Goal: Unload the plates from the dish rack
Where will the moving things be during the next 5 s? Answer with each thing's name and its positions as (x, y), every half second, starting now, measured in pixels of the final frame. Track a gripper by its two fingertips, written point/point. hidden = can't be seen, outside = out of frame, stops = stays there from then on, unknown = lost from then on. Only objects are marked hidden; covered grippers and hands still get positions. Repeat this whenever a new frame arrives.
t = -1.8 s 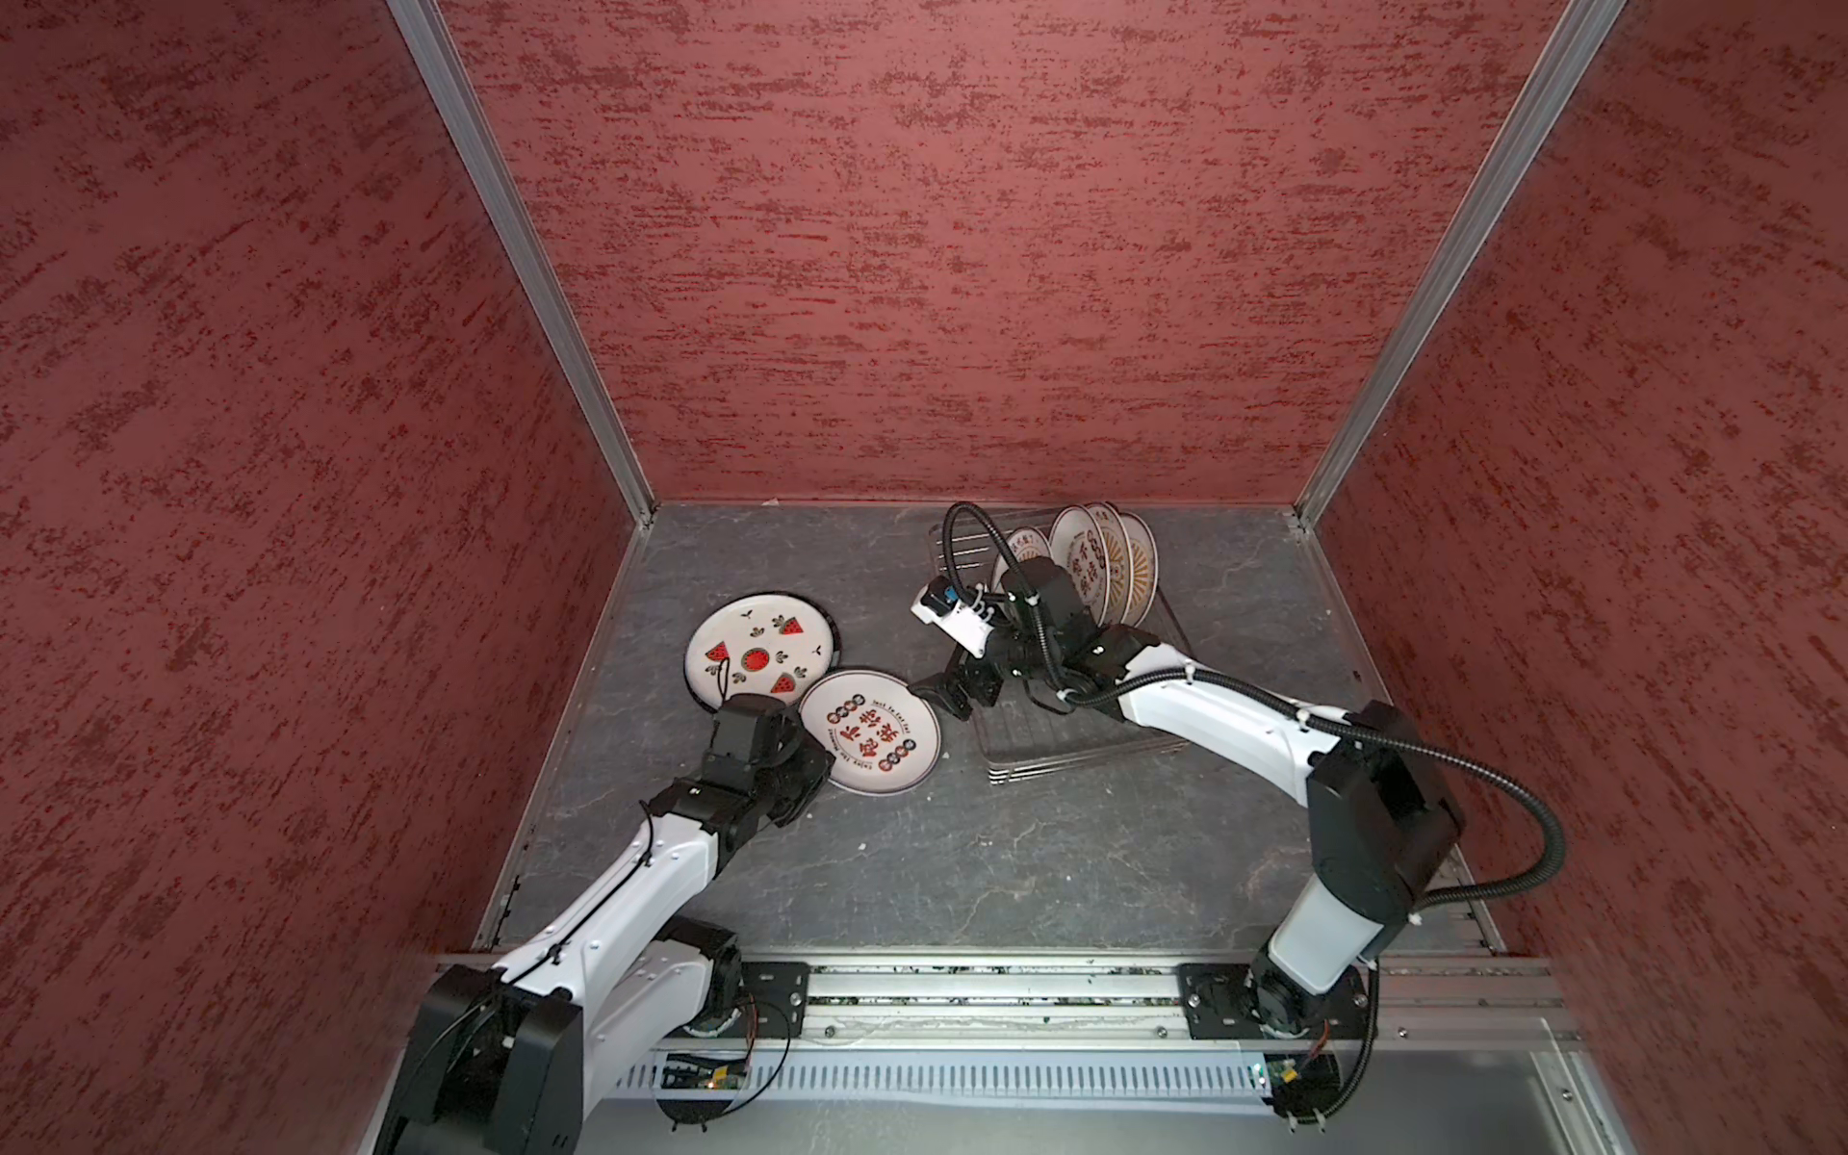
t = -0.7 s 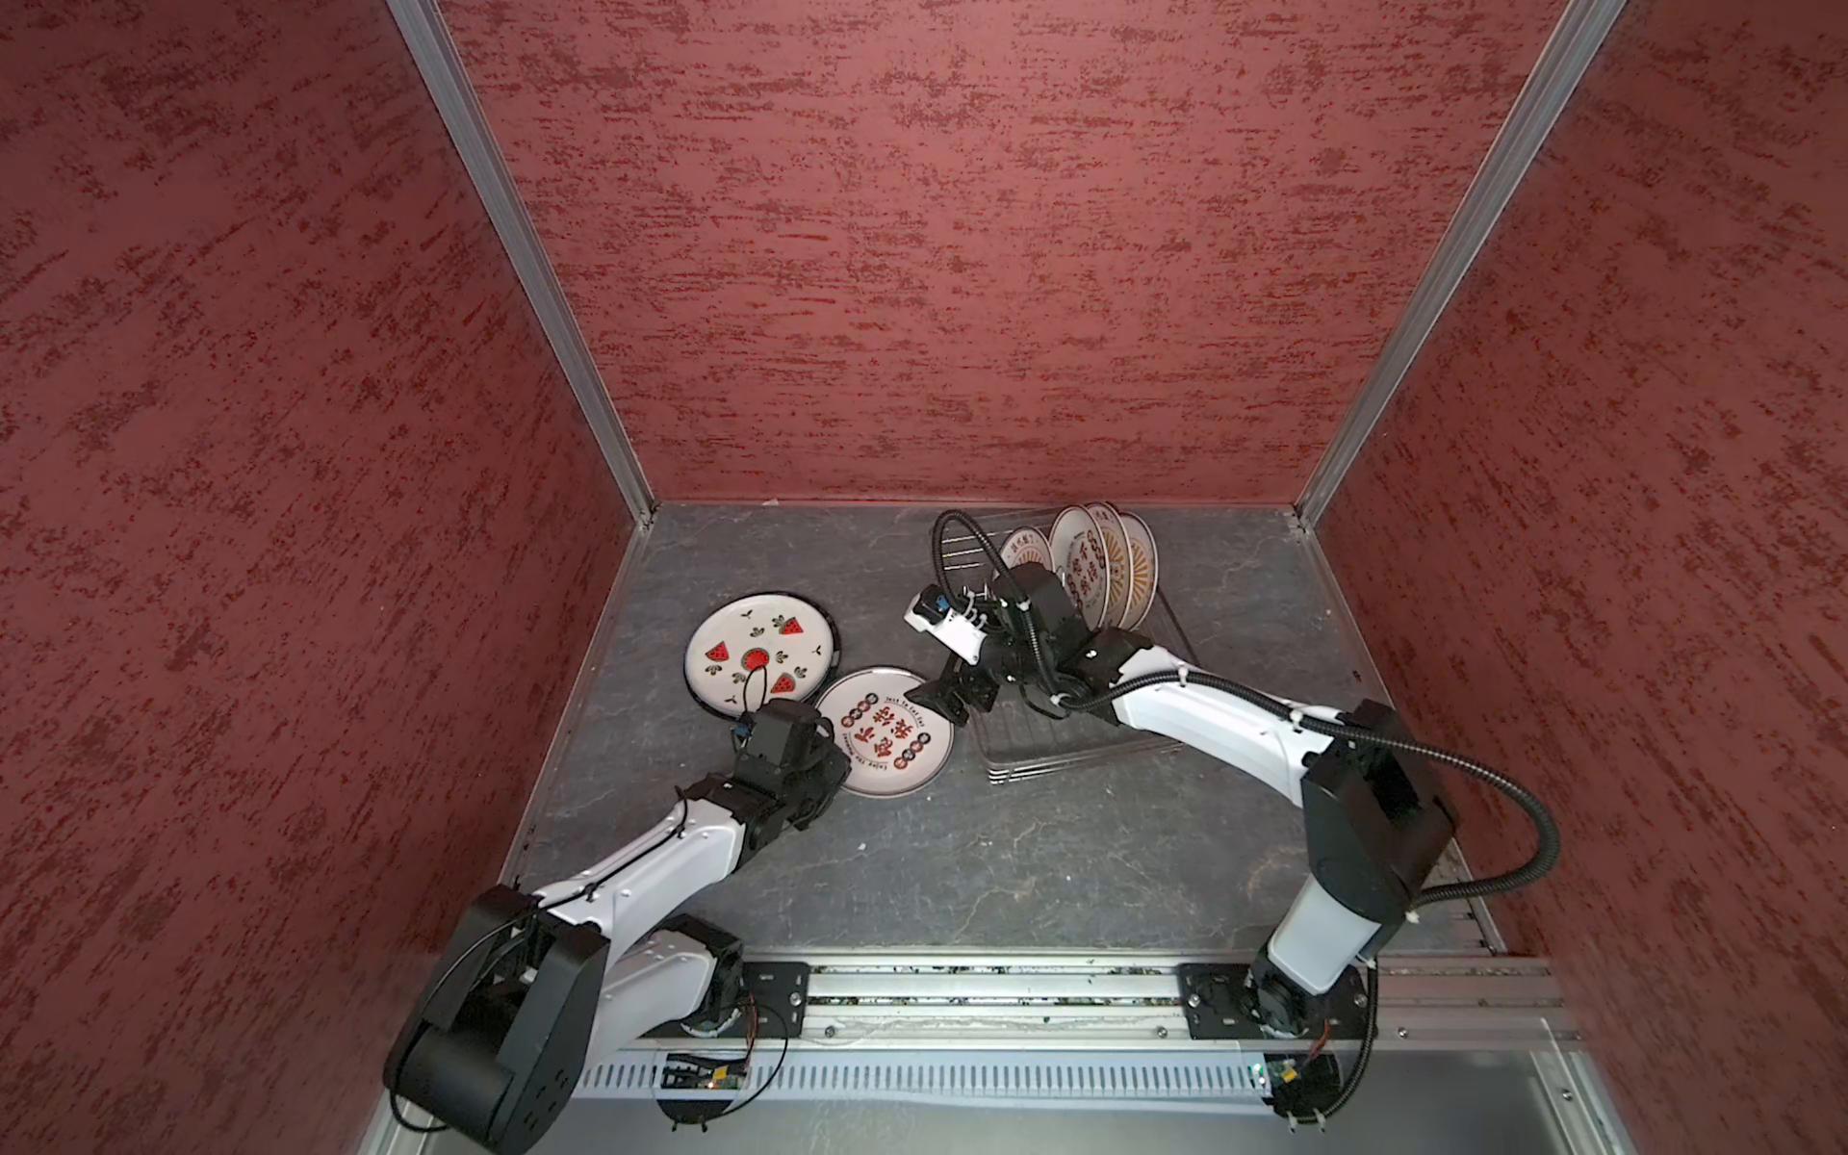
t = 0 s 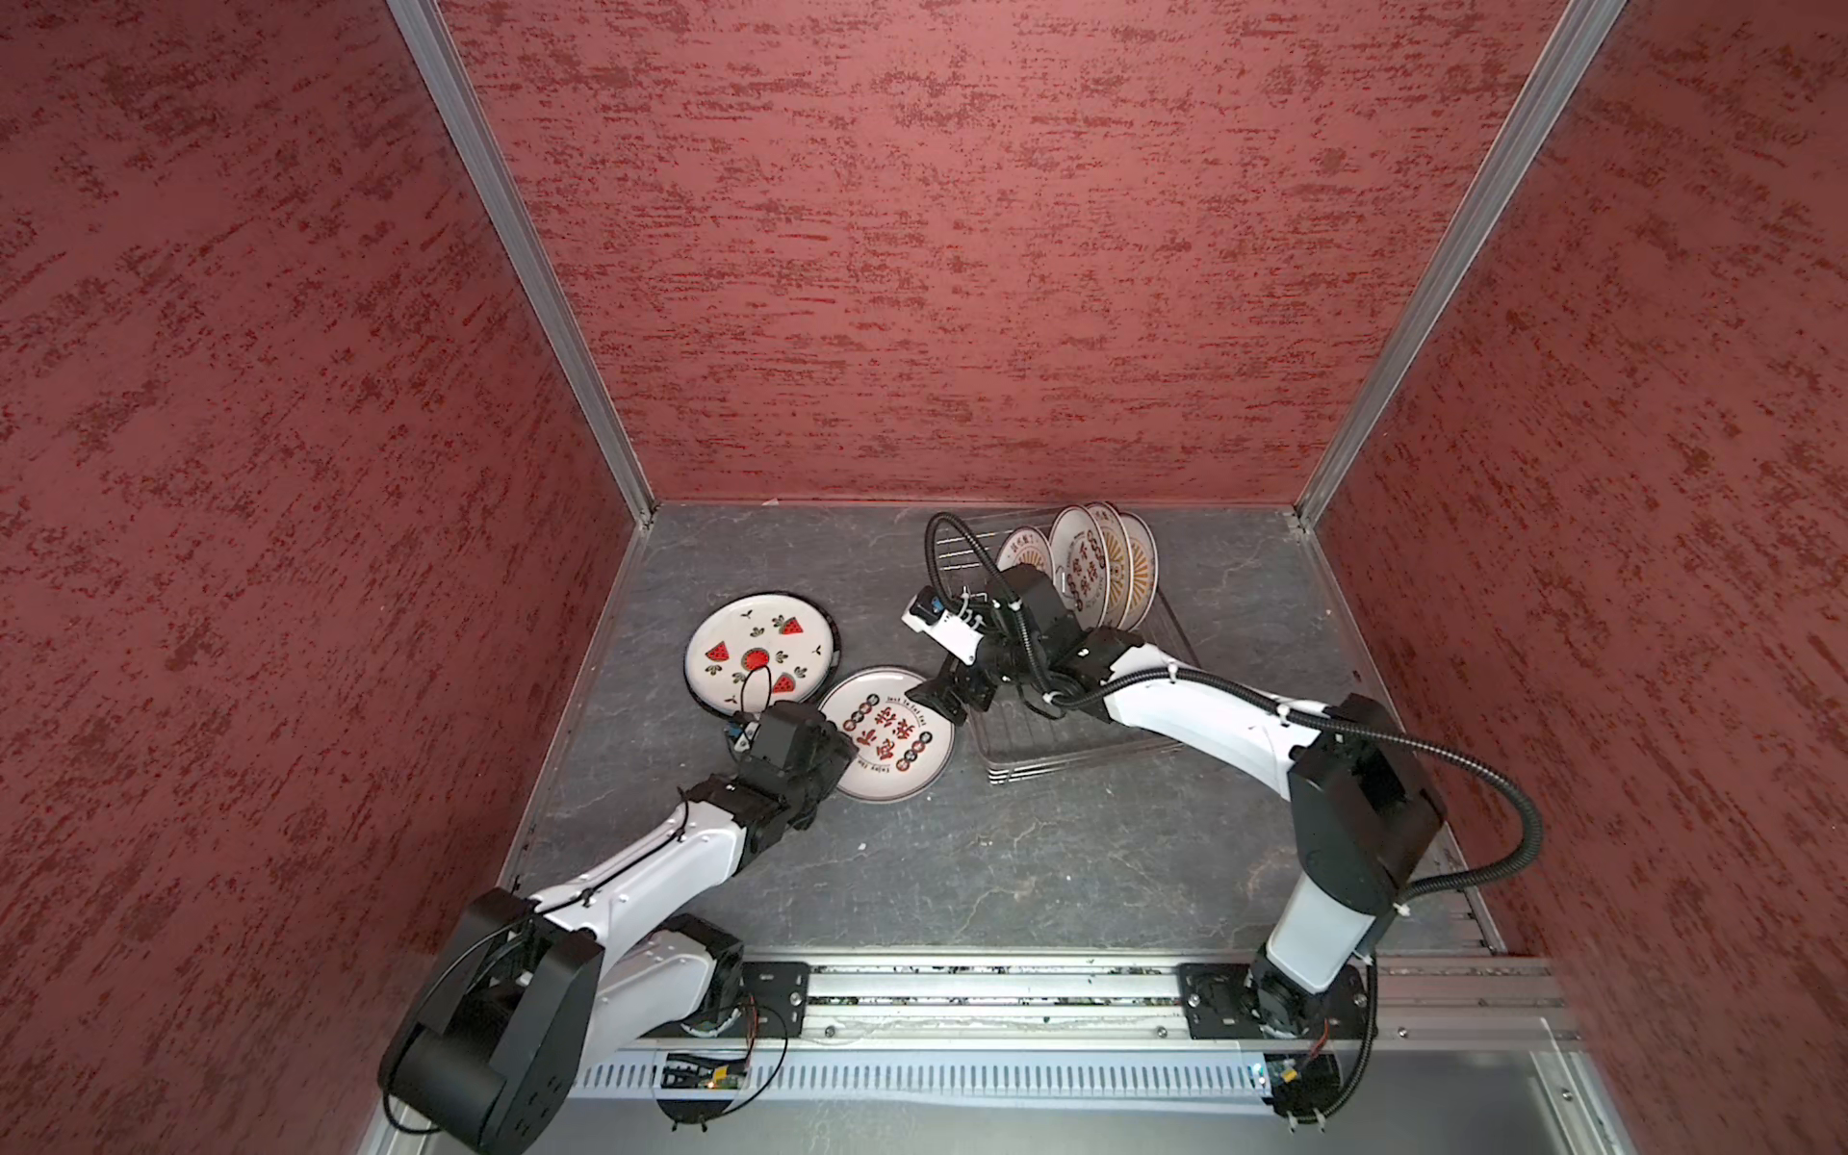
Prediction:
robot's left gripper: (817, 786)/(848, 740) (799, 754)/(845, 707) (843, 680)/(892, 663) (910, 578)/(955, 577) (955, 571)/(993, 574) (977, 574)/(1016, 578) (981, 579)/(1020, 582) stops
robot's right gripper: (908, 696)/(937, 635) (913, 655)/(956, 600) (980, 564)/(1037, 543) (1050, 520)/(1116, 522) (1067, 528)/(1107, 530) (1083, 532)/(1106, 533) (1093, 533)/(1107, 534) (1098, 543)/(1108, 543) (1106, 542)/(1112, 542) (1107, 540)/(1111, 539) (1132, 522)/(1136, 521)

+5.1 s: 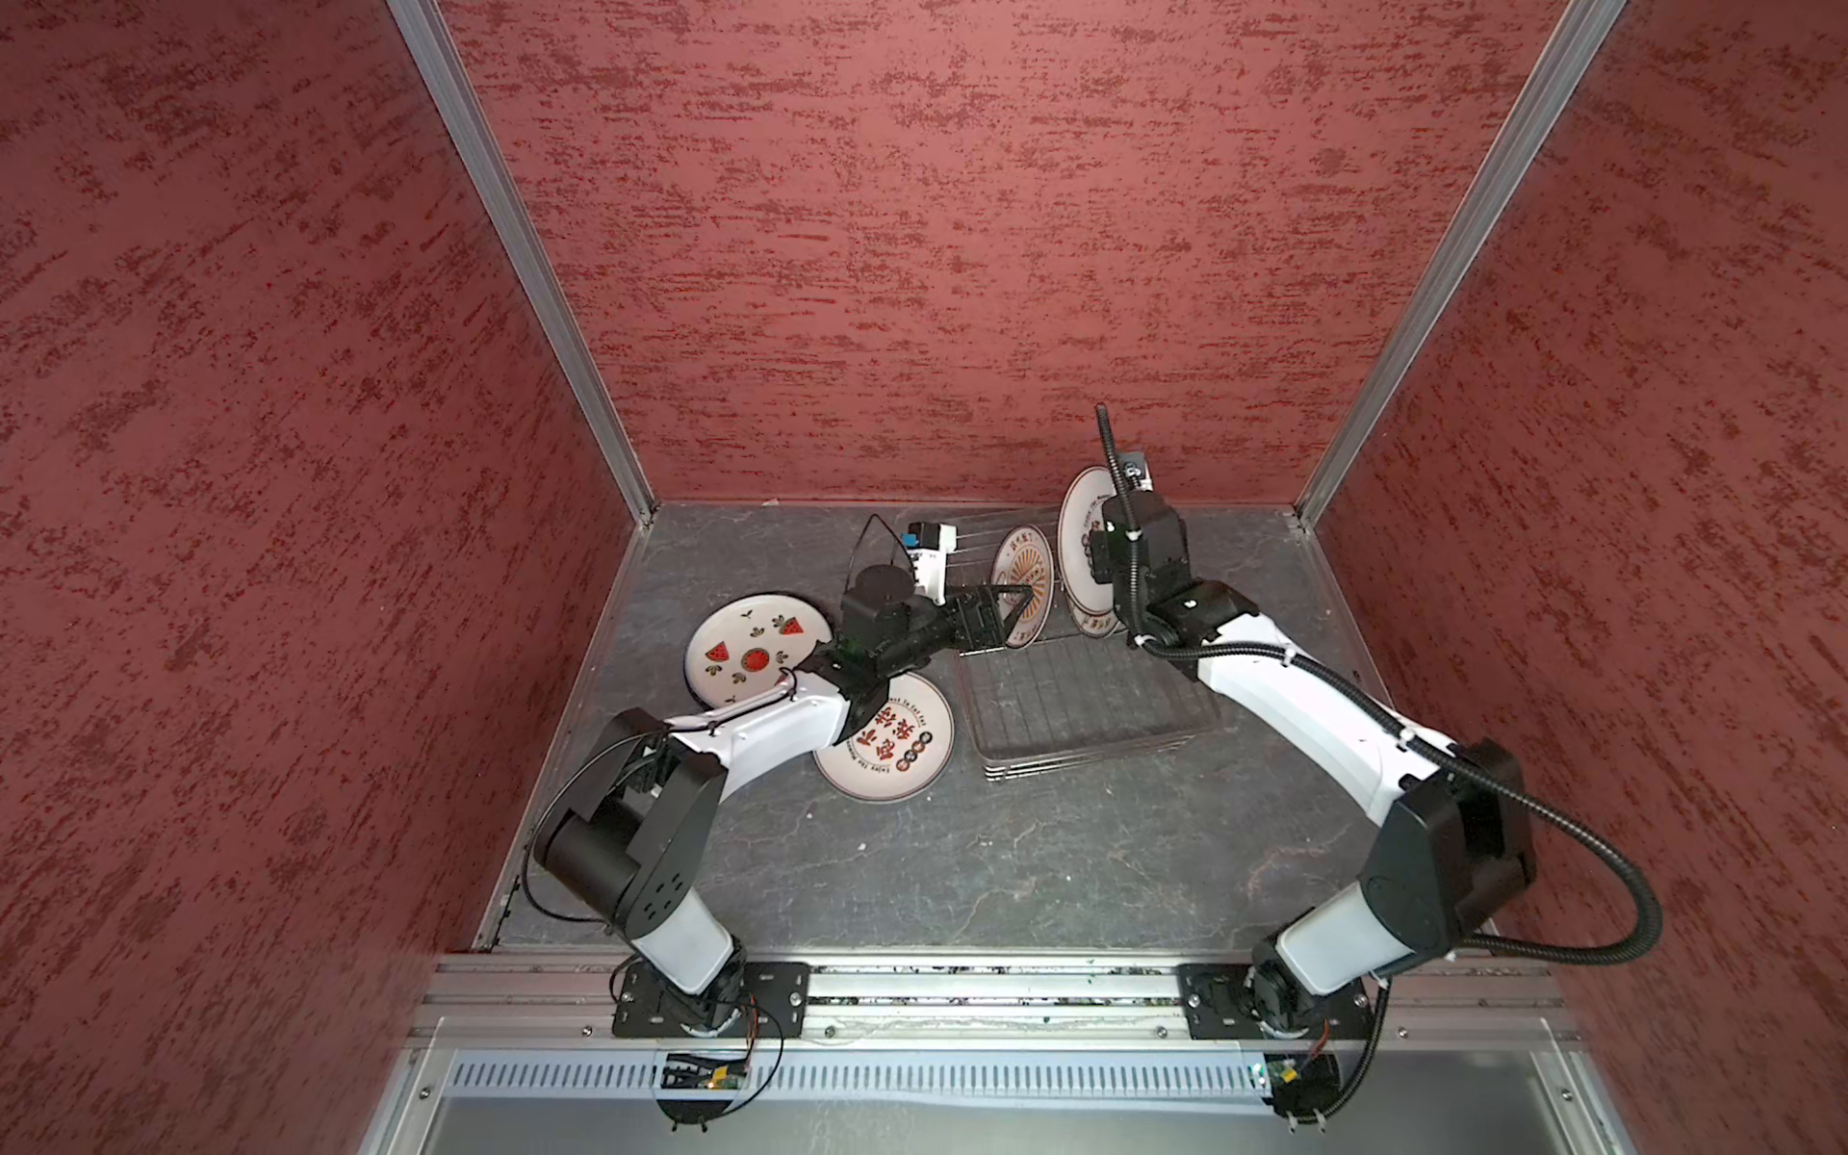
white plate with red characters: (1091, 540) (1104, 530) (1086, 532) (1011, 558) (971, 603) (970, 614) (968, 624) (951, 636) (898, 636) (863, 680) (863, 712)
robot's left gripper: (984, 591)/(1030, 592) (972, 584)/(1022, 586) (926, 575)/(973, 583) (899, 602)/(942, 611) (906, 628)/(925, 625) (909, 647)/(911, 646) (912, 656)/(914, 655) (899, 665)/(901, 664) (837, 675)/(838, 674) (804, 723)/(805, 721) (814, 749)/(815, 747)
robot's right gripper: (1133, 518)/(1137, 518) (1162, 514)/(1166, 514) (1147, 521)/(1152, 521) (1072, 536)/(1074, 535) (1039, 582)/(1040, 581) (1033, 595)/(1034, 595) (1029, 604)/(1037, 602) (1007, 612)/(1047, 602) (999, 583)/(1044, 561) (983, 605)/(1024, 567) (938, 662)/(970, 609)

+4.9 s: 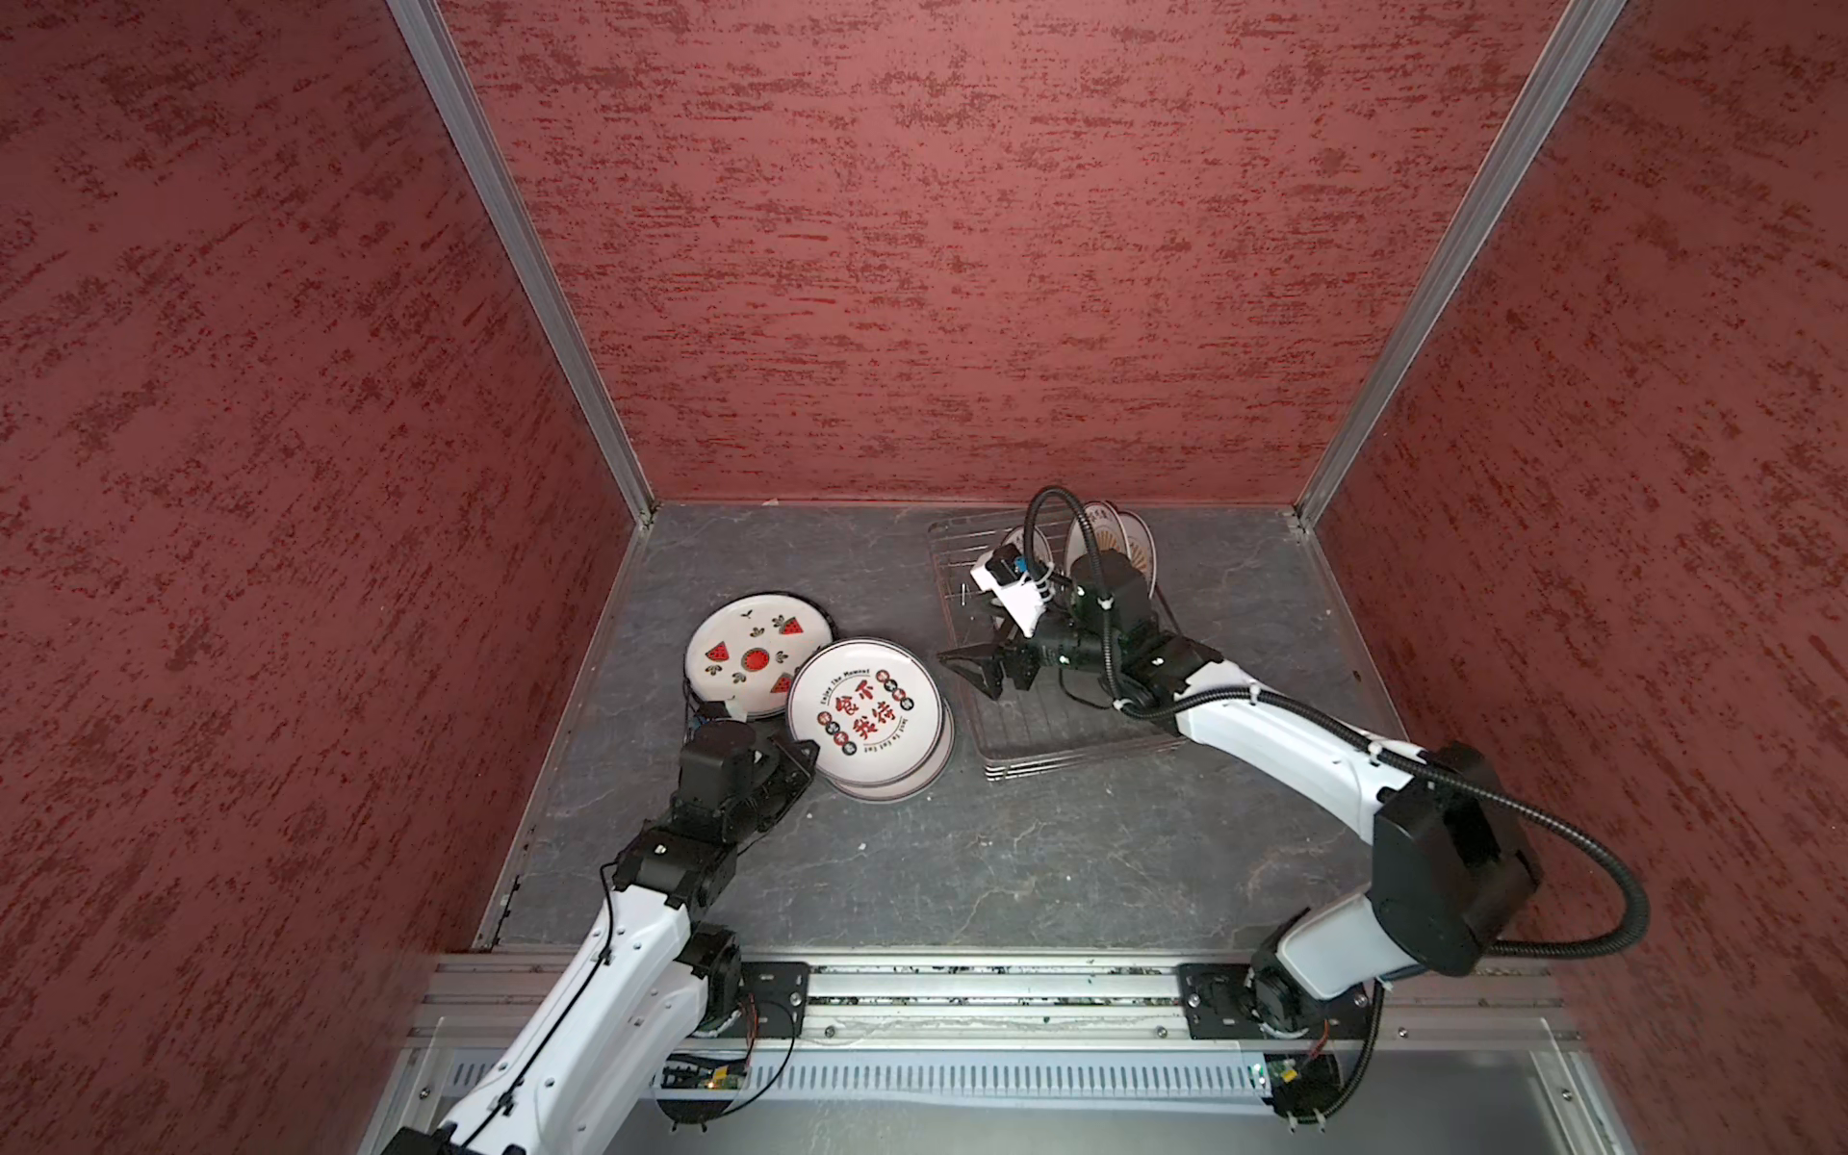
robot's left gripper: (814, 748)/(816, 746) (816, 758)/(817, 756) (816, 766)/(818, 764) (819, 771)/(828, 760) (810, 768)/(829, 750) (809, 773)/(830, 753) (790, 735)/(841, 697) (817, 685)/(870, 662) (856, 654)/(907, 640) (879, 653)/(933, 641) (897, 654)/(951, 643)
robot's right gripper: (941, 655)/(974, 603) (923, 690)/(951, 635) (920, 700)/(945, 644) (920, 703)/(945, 648) (920, 702)/(945, 646) (919, 701)/(946, 646) (932, 649)/(977, 600) (1031, 533)/(1098, 535) (1113, 493)/(1174, 515) (1122, 522)/(1155, 530) (1115, 537)/(1129, 539)

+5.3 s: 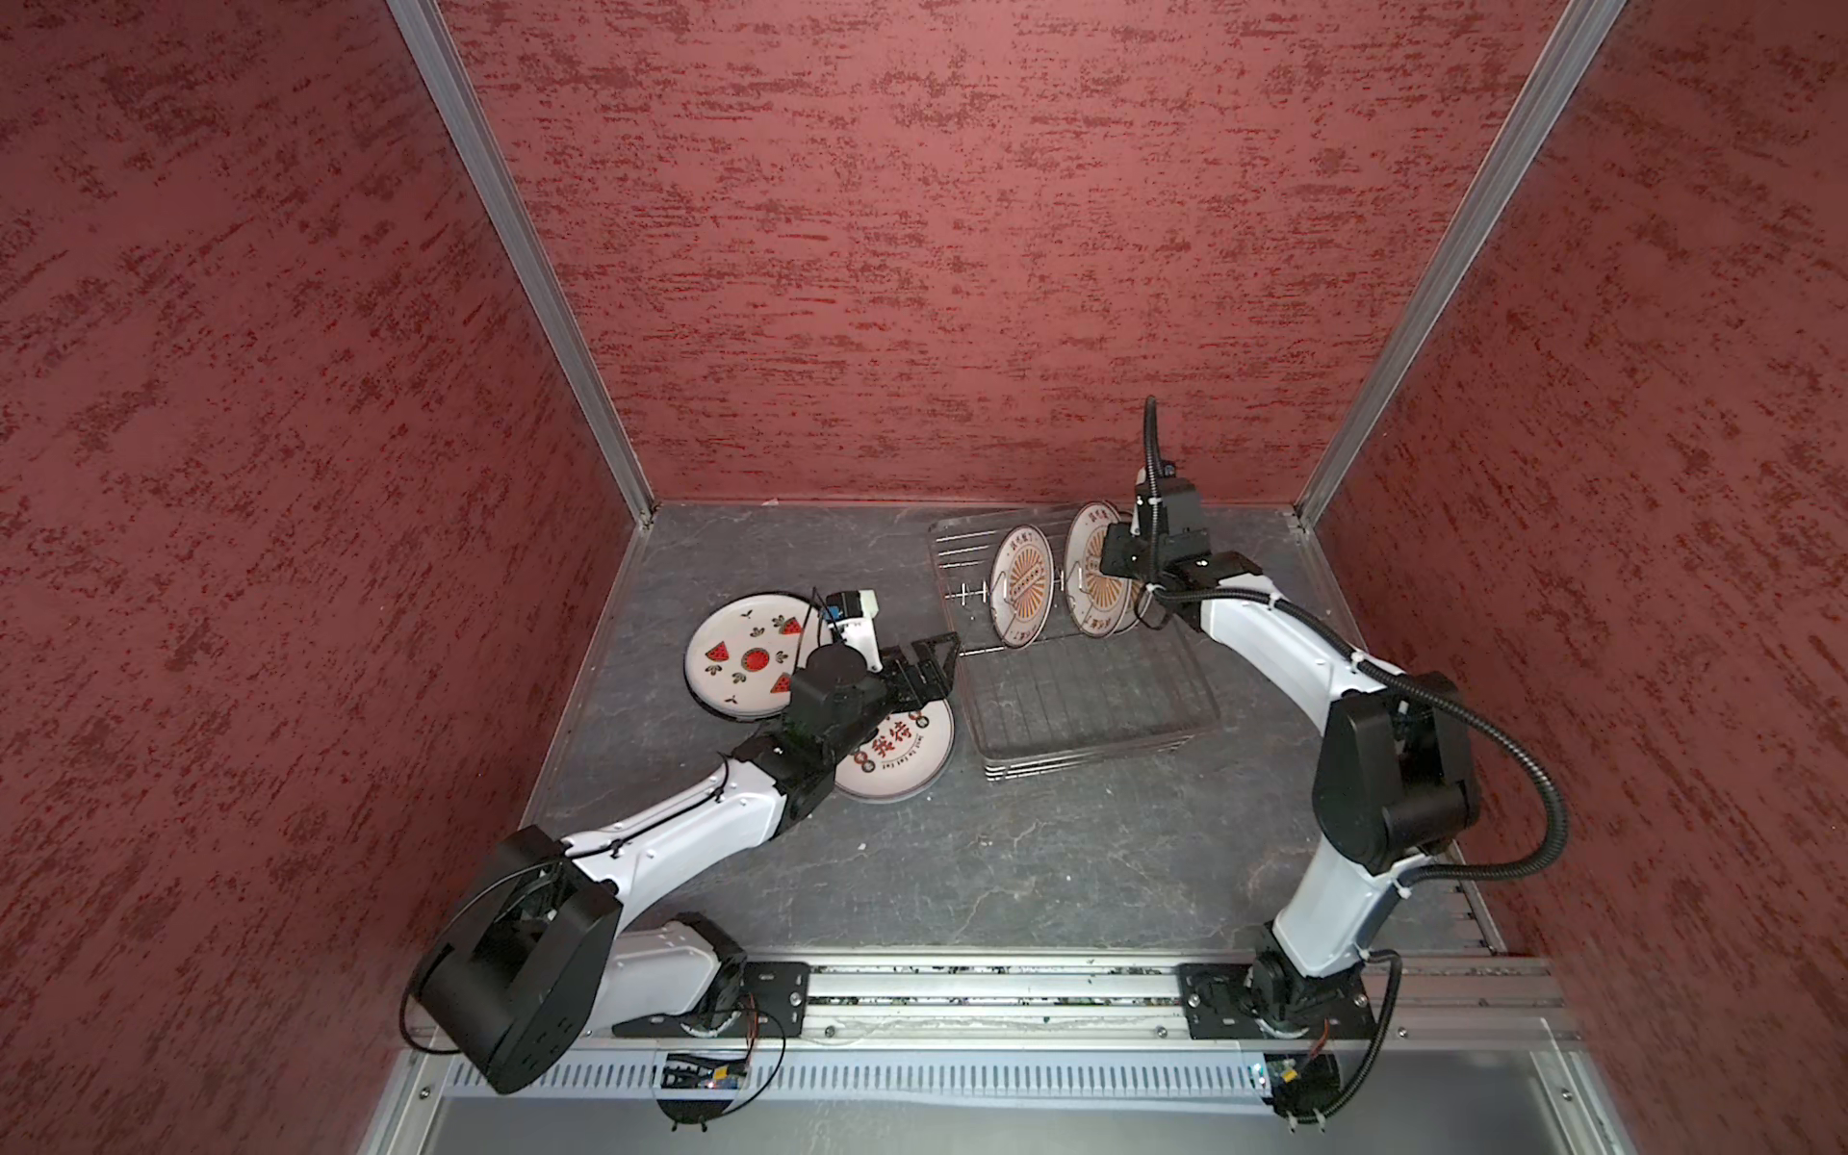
large orange sunburst plate: (1100, 569) (1097, 563) (1094, 557) (1096, 558) (1104, 556) (1118, 544) (1132, 544) (1065, 614) (997, 651) (969, 663) (955, 674)
robot's left gripper: (903, 650)/(957, 639) (901, 649)/(955, 637) (878, 647)/(935, 635) (876, 653)/(934, 641) (878, 653)/(935, 642) (880, 653)/(937, 643) (862, 635)/(924, 631) (890, 652)/(943, 663) (902, 682)/(941, 683) (914, 696)/(920, 694) (900, 704)/(902, 703)
robot's right gripper: (1116, 539)/(1131, 541) (1124, 536)/(1133, 536) (1120, 530)/(1124, 530) (1123, 532)/(1127, 531) (1131, 529)/(1134, 529) (1140, 512)/(1144, 512) (1195, 534)/(1199, 534) (1123, 609)/(1126, 609) (1052, 645)/(1054, 646) (1029, 651)/(1031, 651) (1012, 660)/(1014, 660)

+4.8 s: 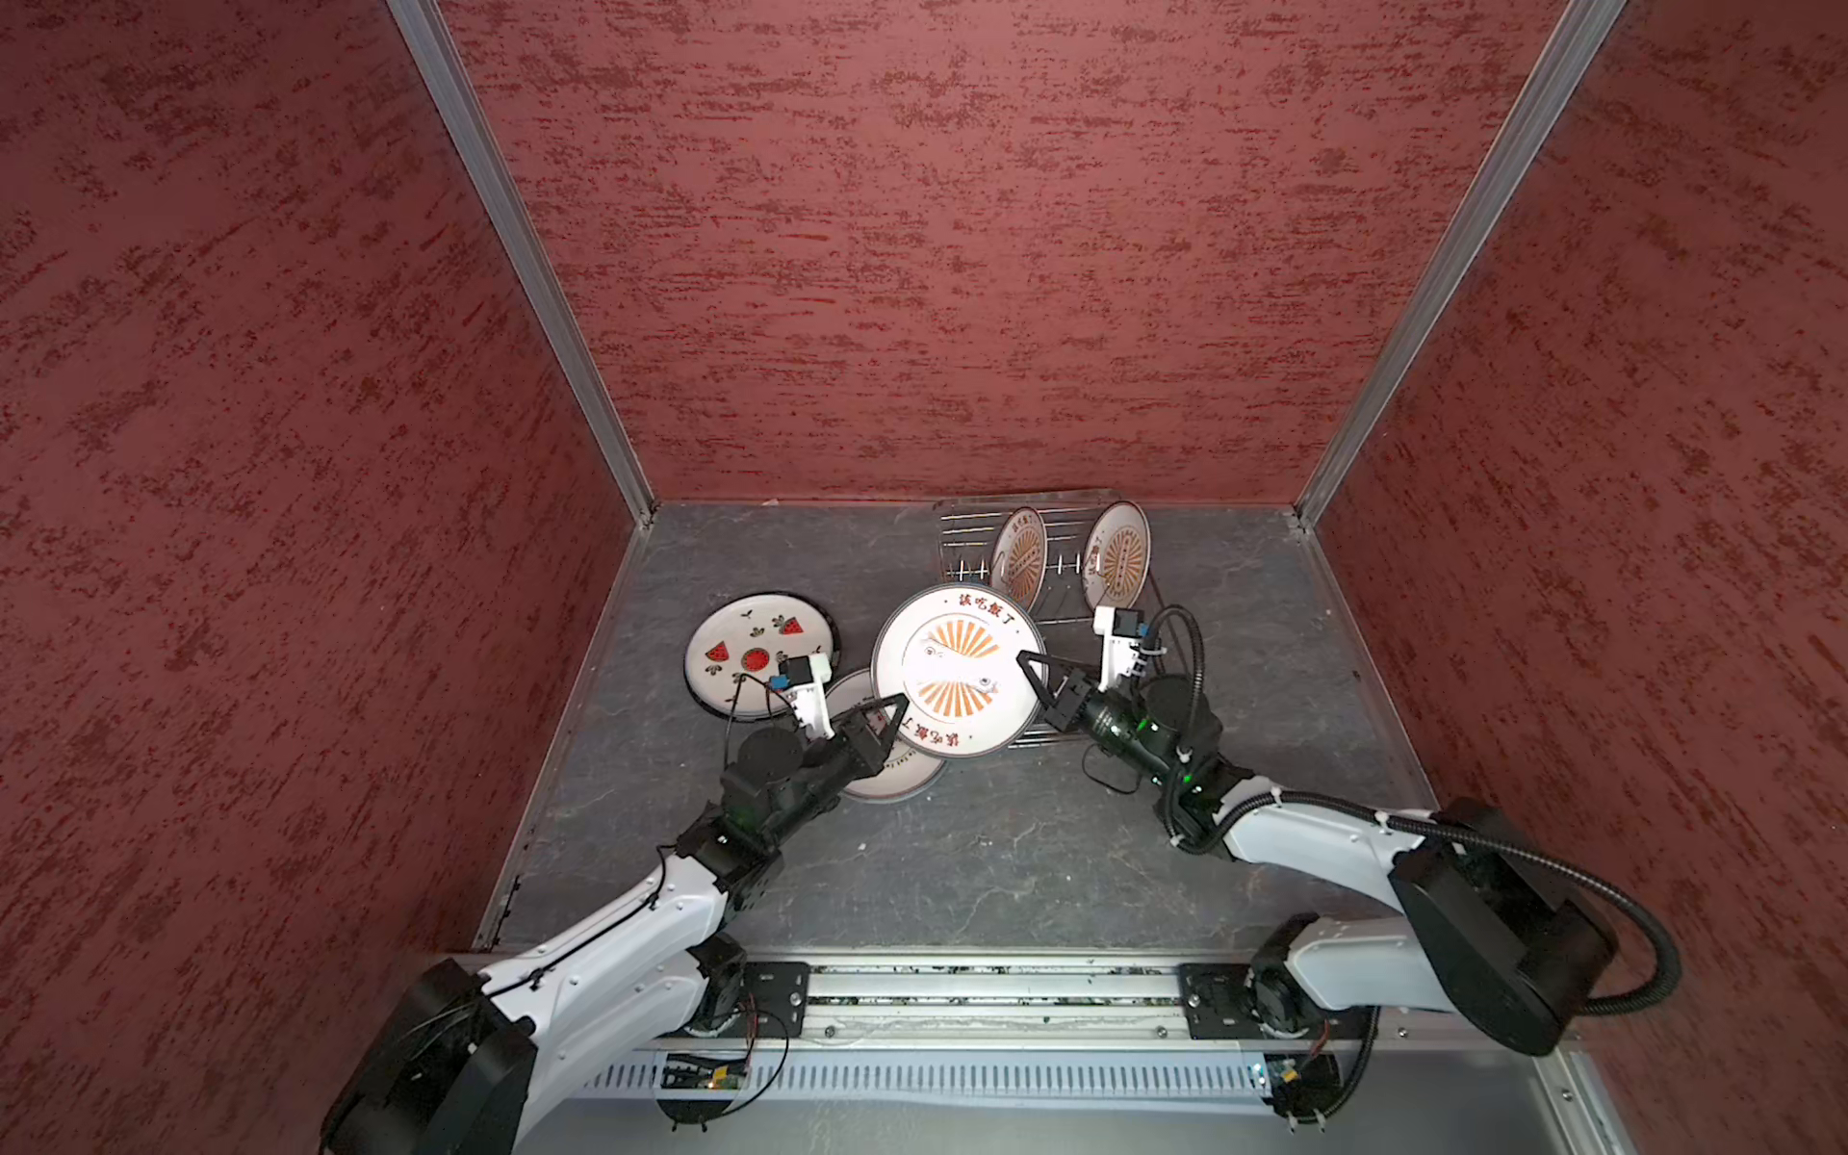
large orange sunburst plate: (959, 670) (949, 680) (915, 675) (867, 689) (865, 715) (874, 726) stops
robot's left gripper: (905, 701)/(907, 701) (898, 714)/(899, 713) (870, 712)/(871, 711) (815, 730)/(816, 728) (824, 757)/(825, 755) (836, 769)/(840, 762) (827, 762)/(838, 744) (832, 776)/(852, 746) stops
robot's right gripper: (1018, 657)/(1020, 657) (995, 662)/(1005, 661) (981, 661)/(1015, 661) (979, 667)/(1018, 657) (951, 671)/(997, 656) (958, 667)/(1007, 654) stops

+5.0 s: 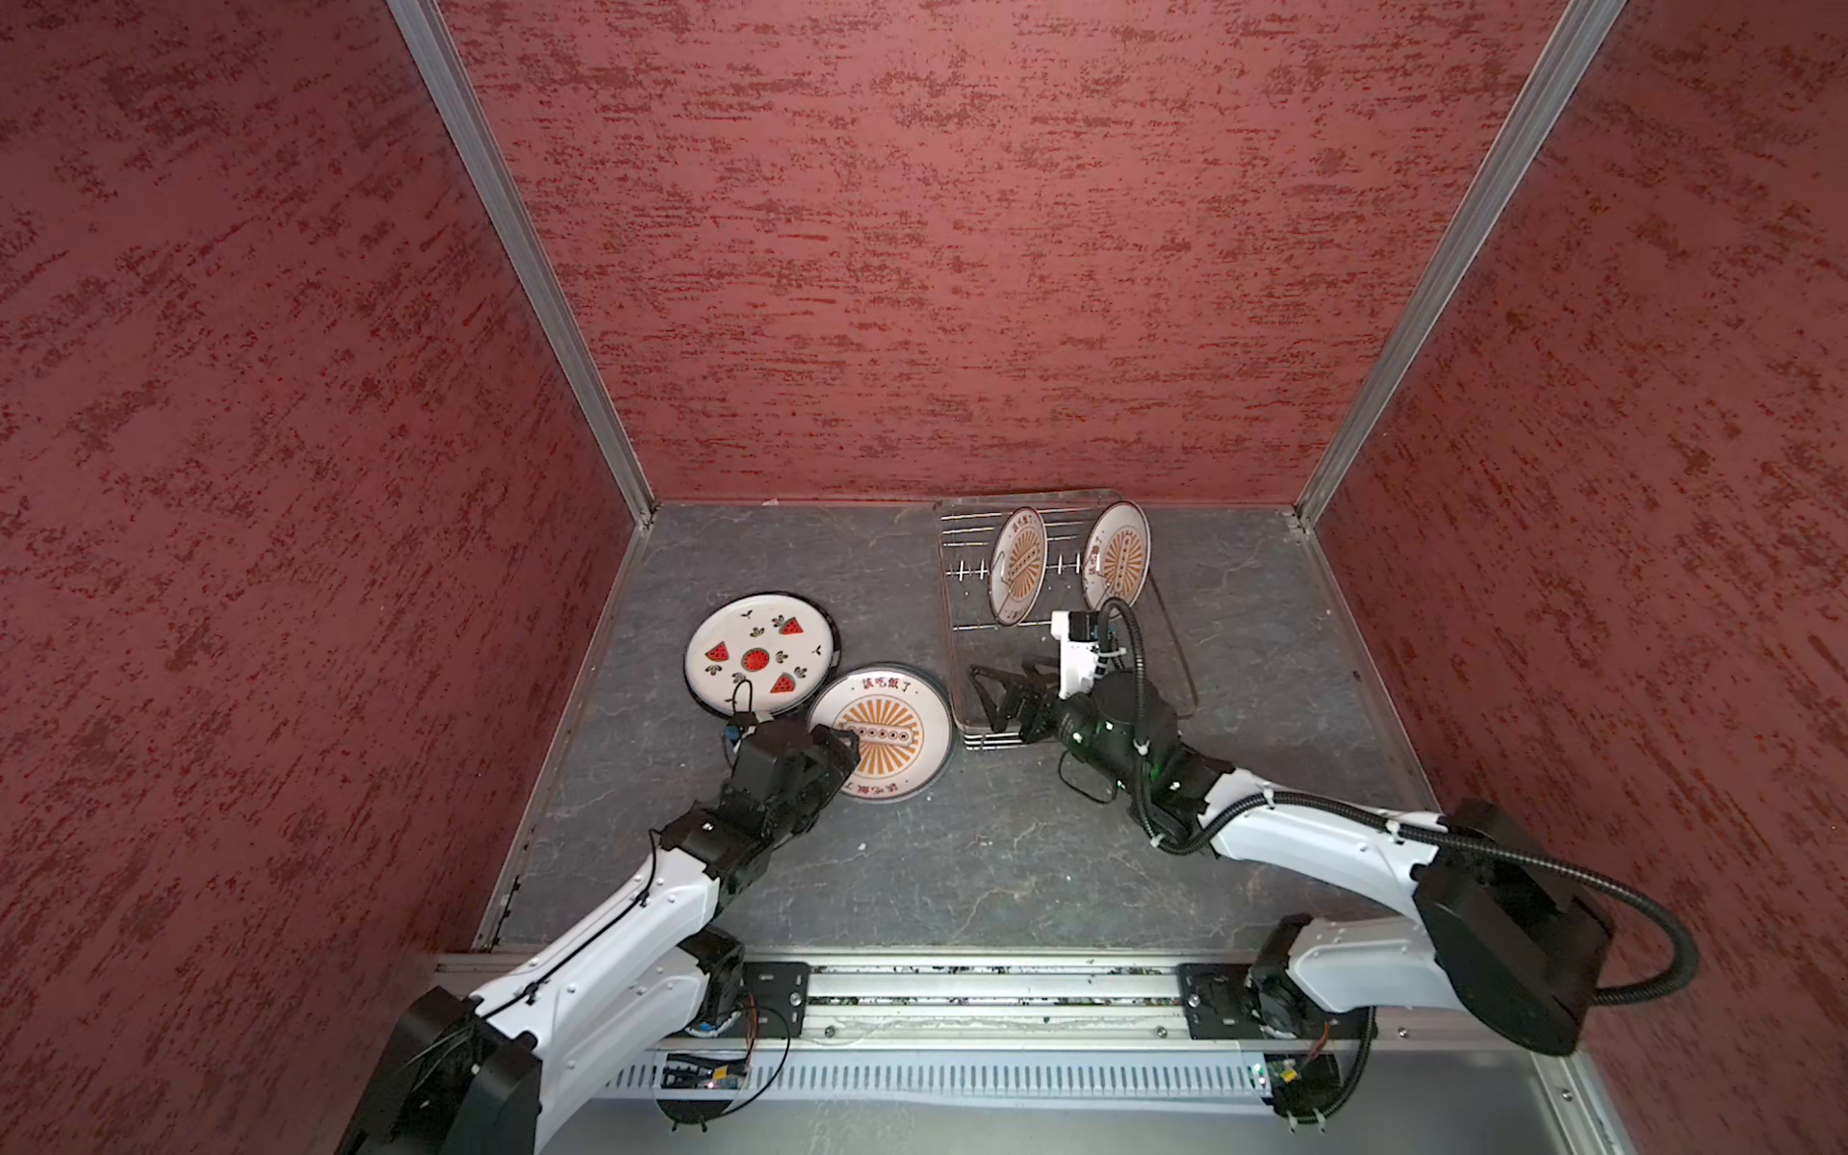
small orange sunburst plate: (1016, 566) (1016, 566) (1016, 566) (1016, 566) (1016, 566) (1016, 566) (1016, 566) (1017, 566) (1019, 563) (1038, 539) (1061, 548)
robot's left gripper: (826, 779)/(856, 738) (824, 781)/(854, 740) (819, 777)/(849, 734) (804, 767)/(832, 723) (792, 717)/(834, 682) (844, 662)/(888, 657) (862, 634)/(906, 633) (871, 635)/(914, 634) (874, 627)/(916, 627) (870, 616)/(912, 619) (851, 614)/(894, 621)
robot's right gripper: (971, 671)/(1021, 662) (972, 669)/(1022, 660) (972, 673)/(1022, 663) (974, 675)/(1025, 666) (998, 643)/(1057, 643) (1028, 535)/(1089, 548) (1040, 533)/(1066, 537) (1047, 541)/(1057, 541) (1048, 535)/(1053, 535) (1072, 512)/(1075, 512) (1103, 527)/(1107, 527)

